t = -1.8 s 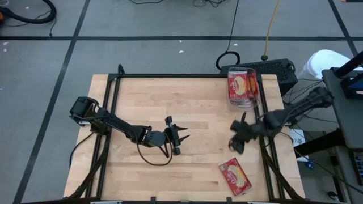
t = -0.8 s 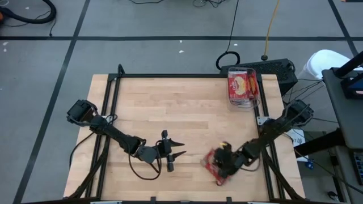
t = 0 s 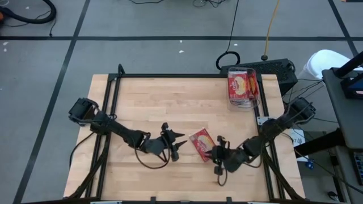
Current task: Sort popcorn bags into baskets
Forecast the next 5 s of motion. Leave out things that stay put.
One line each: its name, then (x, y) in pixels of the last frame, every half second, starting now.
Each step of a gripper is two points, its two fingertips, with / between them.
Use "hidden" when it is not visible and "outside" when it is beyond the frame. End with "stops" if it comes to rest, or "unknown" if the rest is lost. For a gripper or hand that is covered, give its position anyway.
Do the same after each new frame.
red popcorn bag: (205, 145) (205, 145) (205, 145) (205, 145) (205, 145) (206, 144) (206, 134) (210, 117) (230, 83) (239, 83) (244, 85)
robot's left gripper: (185, 135)/(187, 141) (195, 133)/(196, 139) (196, 132)/(198, 137) (195, 133)/(197, 138) (195, 134)/(196, 139) (195, 136)/(196, 142) (193, 139)/(194, 146) (186, 136)/(188, 142) (189, 131)/(191, 137) (191, 128)/(193, 134) (192, 128)/(194, 134)
robot's right gripper: (204, 155)/(205, 153) (217, 162)/(217, 159) (219, 160)/(221, 152) (219, 162)/(219, 154) (212, 156)/(211, 149) (211, 151)/(211, 150) (211, 142)/(212, 142) (217, 126)/(217, 126) (232, 95)/(233, 95) (240, 86)/(240, 86) (242, 92)/(242, 92)

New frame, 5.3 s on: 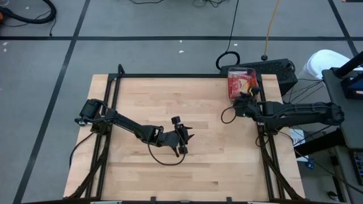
robot's left gripper: (193, 128)/(194, 134) (193, 128)/(194, 135) (193, 128)/(195, 134) (193, 130)/(194, 137) (194, 134)/(195, 140) (194, 135)/(195, 141) (177, 116)/(179, 122) (166, 118)/(167, 121) (165, 118)/(165, 119) (158, 116)/(158, 116) (155, 116)/(156, 117)
robot's right gripper: (241, 93)/(241, 92) (241, 93)/(243, 91) (238, 96)/(240, 91) (239, 95)/(244, 87) (247, 98)/(251, 90) (247, 99)/(252, 91) (215, 104)/(216, 97) (228, 99)/(228, 99) (216, 106)/(216, 106) (215, 113)/(215, 113) (220, 120)/(220, 120)

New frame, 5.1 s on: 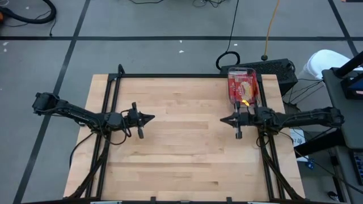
robot's left gripper: (155, 117)/(155, 117) (156, 118)/(156, 118) (152, 117)/(152, 117) (150, 115)/(150, 115) (149, 115)/(149, 115) (149, 116)/(149, 117) (145, 116)/(145, 116) (142, 116)/(142, 116) (142, 117)/(142, 117) (142, 121)/(142, 121) (142, 120)/(142, 121)
robot's right gripper: (220, 120)/(220, 120) (223, 121)/(223, 121) (227, 121)/(227, 121) (227, 120)/(227, 120) (227, 121)/(227, 121) (227, 125)/(227, 125) stops

